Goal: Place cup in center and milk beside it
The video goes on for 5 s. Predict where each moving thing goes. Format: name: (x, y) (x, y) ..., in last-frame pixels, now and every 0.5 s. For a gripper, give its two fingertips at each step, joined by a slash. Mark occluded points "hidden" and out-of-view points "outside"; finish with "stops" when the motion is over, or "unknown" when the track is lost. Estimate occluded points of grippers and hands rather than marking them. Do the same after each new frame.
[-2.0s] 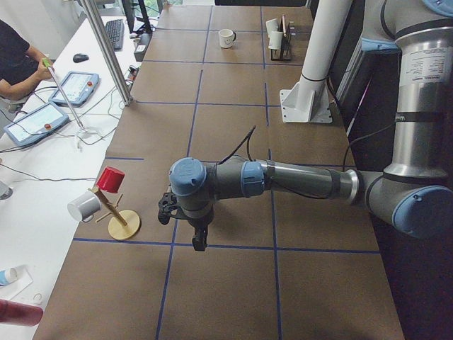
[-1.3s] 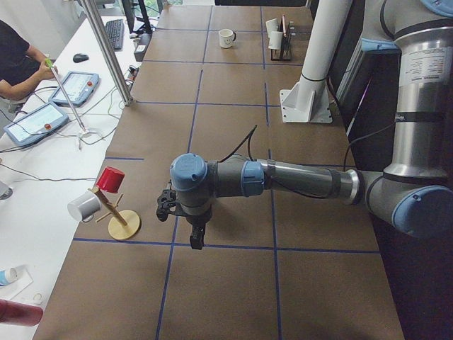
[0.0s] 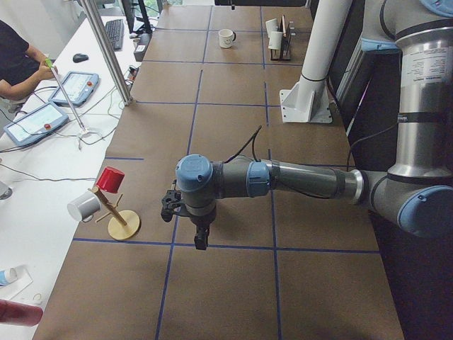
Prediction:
white mug with dark handle: (226, 38) (226, 38) (226, 38) (226, 38) (226, 39) (223, 56) (220, 72) (216, 84) (212, 92) (211, 94) (210, 95)
robot's left gripper: (205, 245)/(209, 219) (205, 245)/(209, 218) (205, 245)/(210, 218) (205, 245)/(210, 218) (204, 240)/(209, 214) (204, 234)/(210, 208) (207, 232)/(213, 206) (208, 228)/(214, 202) (209, 226)/(215, 201) (209, 221)/(214, 195) (199, 184)/(204, 162)
robot's right gripper: (234, 9)/(231, 5) (230, 22)/(229, 17) (227, 31)/(226, 25) (226, 34)/(226, 30) (225, 34)/(225, 34) (224, 42)/(224, 42) (222, 66)/(222, 66) (218, 80)/(219, 80) (214, 89)/(214, 88) (213, 90)/(215, 89) (210, 66)/(218, 61)

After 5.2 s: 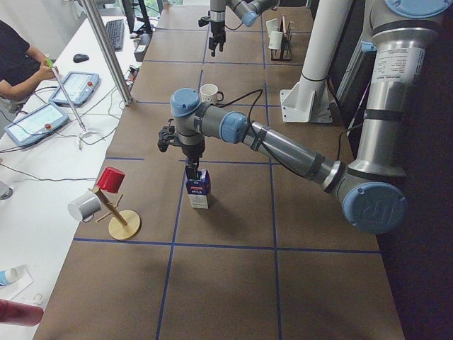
blue and white milk carton: (198, 189) (198, 189) (198, 189) (196, 176) (195, 143) (202, 108) (204, 97) stops
robot's left gripper: (195, 179)/(200, 159) (193, 187)/(198, 168) (195, 190)/(200, 171) (197, 184)/(200, 171) (193, 137)/(194, 130) (199, 100)/(200, 94) (202, 89)/(203, 85) (205, 91)/(205, 87) (205, 91)/(205, 84) (203, 84)/(204, 71) (204, 103)/(208, 88)
robot's right gripper: (213, 57)/(220, 53) (218, 52)/(224, 47) (218, 52)/(224, 48) (219, 53)/(225, 48) (221, 50)/(226, 45) (224, 46)/(229, 41) (227, 45)/(232, 39) (227, 45)/(232, 39) (227, 45)/(232, 39) (227, 40)/(231, 35) (228, 22)/(230, 17)

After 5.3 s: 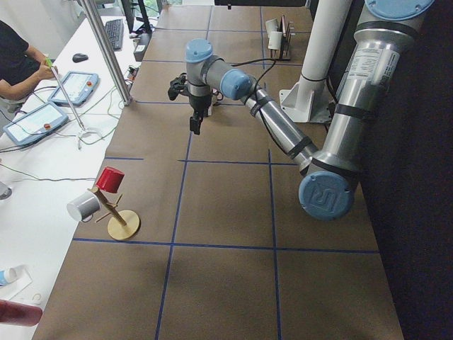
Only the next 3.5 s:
robot's left gripper: (198, 133)/(205, 117) (187, 193)/(200, 173) (196, 213)/(207, 191) (206, 217)/(214, 194) (209, 219)/(216, 196) (217, 225)/(223, 201) (218, 224)/(225, 200) (223, 224)/(229, 200)
robot's right gripper: (230, 10)/(231, 4) outside outside outside outside outside stops

